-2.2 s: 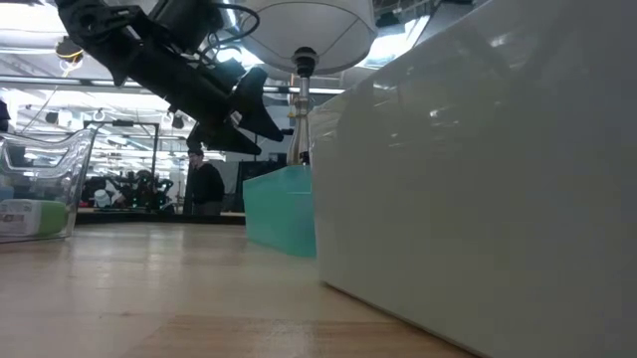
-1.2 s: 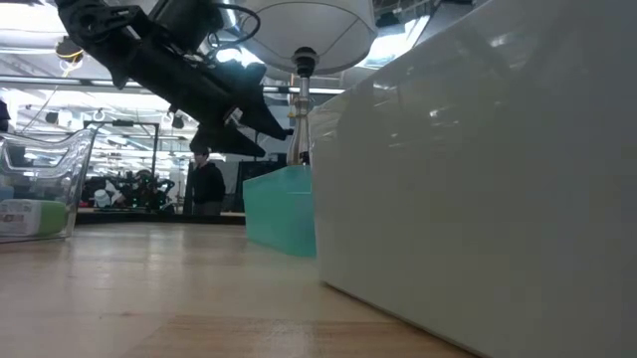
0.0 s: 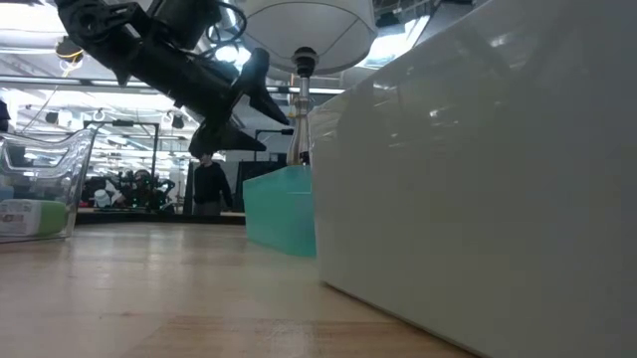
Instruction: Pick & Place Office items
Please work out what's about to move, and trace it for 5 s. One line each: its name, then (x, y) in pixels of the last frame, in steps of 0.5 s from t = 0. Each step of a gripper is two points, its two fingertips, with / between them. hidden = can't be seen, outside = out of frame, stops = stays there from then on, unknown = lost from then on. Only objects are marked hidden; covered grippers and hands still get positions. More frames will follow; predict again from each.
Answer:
red cylindrical object: hidden hidden hidden hidden hidden hidden hidden hidden hidden (216, 116) (141, 91)
robot's left gripper: (268, 146)/(288, 122) (250, 150)/(278, 130) (258, 167)/(296, 153) (262, 189)/(312, 174) (263, 215)/(313, 203) (262, 223)/(310, 211) (271, 220)/(300, 214) (274, 218)/(289, 216) (264, 174)/(279, 172) (223, 116)/(240, 113) (139, 101)/(158, 99)

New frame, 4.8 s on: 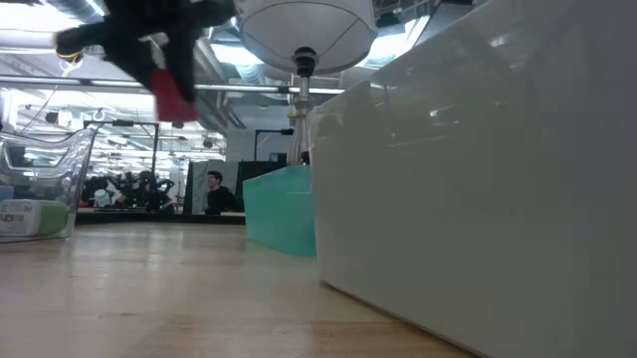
red cylindrical object: (173, 96) (92, 83) (37, 85) (23, 110) (9, 136) (1, 159) (1, 203) stops
robot's left gripper: (177, 105)/(195, 102) (86, 92)/(110, 91) (17, 90)/(45, 93) outside/(22, 118) outside/(16, 147) outside/(11, 160) outside/(5, 184) outside/(13, 184) (23, 167)/(62, 168) (48, 123)/(88, 124) (88, 112)/(146, 103)

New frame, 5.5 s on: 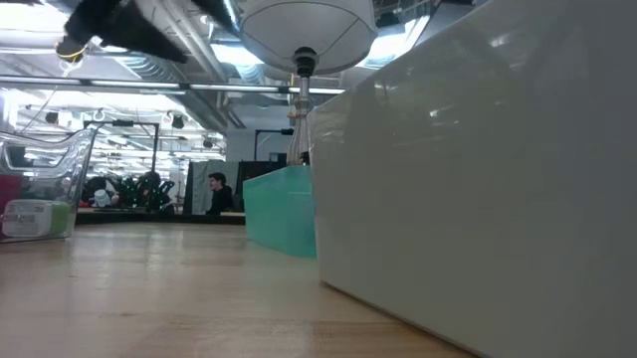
robot's left gripper: (187, 62)/(230, 30) (264, 37)/outside (322, 6)/outside (265, 37)/(272, 9) (192, 23)/outside (169, 58)/(163, 20) (173, 80)/(167, 43) stops
robot's right gripper: (489, 102)/(485, 120) (489, 102)/(485, 120) (489, 102)/(485, 119) (489, 101)/(485, 119) (489, 101)/(485, 119) (489, 101)/(485, 119) (489, 102)/(485, 119) (489, 102)/(485, 119) (489, 101)/(485, 119) (495, 111)/(490, 129) (507, 138)/(499, 153)

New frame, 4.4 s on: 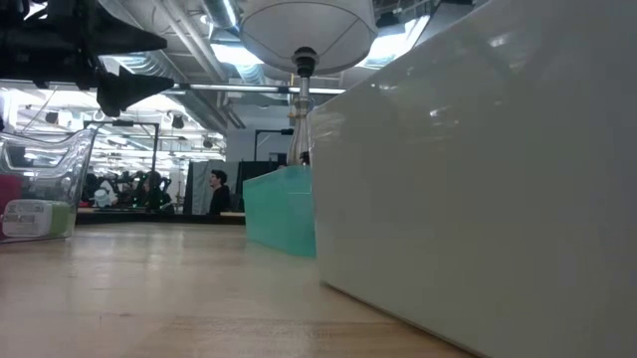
robot's left gripper: (173, 82)/(167, 45) (173, 82)/(167, 45) (173, 83)/(167, 46) (173, 83)/(167, 46) (173, 83)/(167, 46) (173, 83)/(167, 46) (173, 83)/(167, 46) (175, 87)/(173, 54) (167, 104)/(183, 82) (156, 109)/(178, 91) (157, 109)/(178, 91)
robot's right gripper: (491, 108)/(487, 125) (509, 149)/(501, 161) (509, 96)/(499, 122) (501, 76)/(496, 106) (487, 96)/(496, 119) (492, 109)/(510, 127) (504, 116)/(527, 131) (514, 119)/(538, 133) (521, 120)/(547, 134) stops

